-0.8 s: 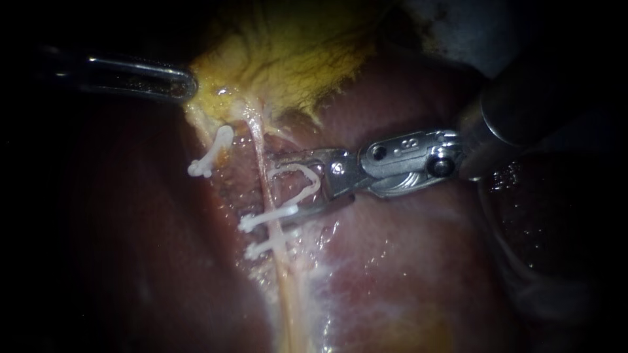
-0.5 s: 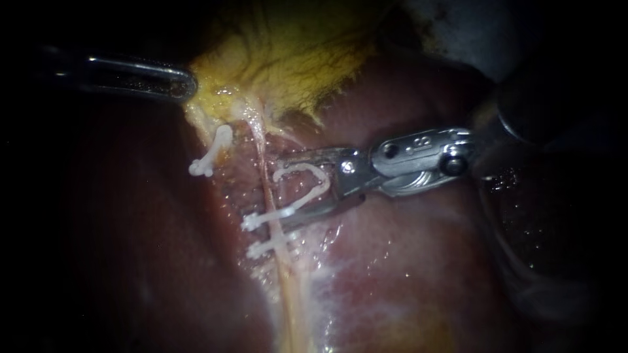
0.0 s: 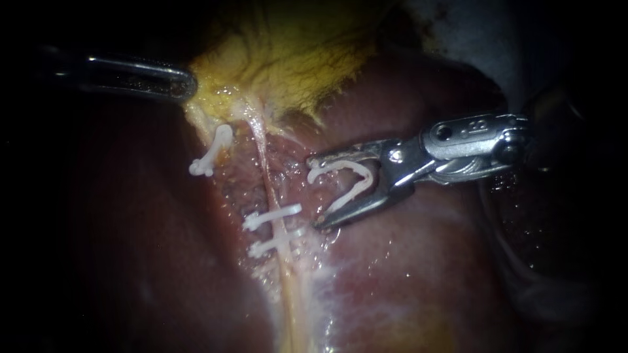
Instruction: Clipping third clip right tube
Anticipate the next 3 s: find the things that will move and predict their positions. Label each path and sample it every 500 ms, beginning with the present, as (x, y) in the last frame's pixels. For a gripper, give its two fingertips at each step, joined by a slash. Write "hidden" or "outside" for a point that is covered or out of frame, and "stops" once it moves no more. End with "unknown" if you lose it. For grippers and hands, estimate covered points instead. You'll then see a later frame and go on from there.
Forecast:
white surgical clip: (342, 184) (297, 177) (299, 180) (282, 179) (265, 177) (257, 174) (256, 170)
right gripper: (308, 163)/(316, 227) (267, 160)/(264, 209) (272, 166)/(262, 210) (251, 168)/(248, 206) (230, 171)/(234, 202) (221, 175)/(223, 187) (219, 172)/(221, 183)

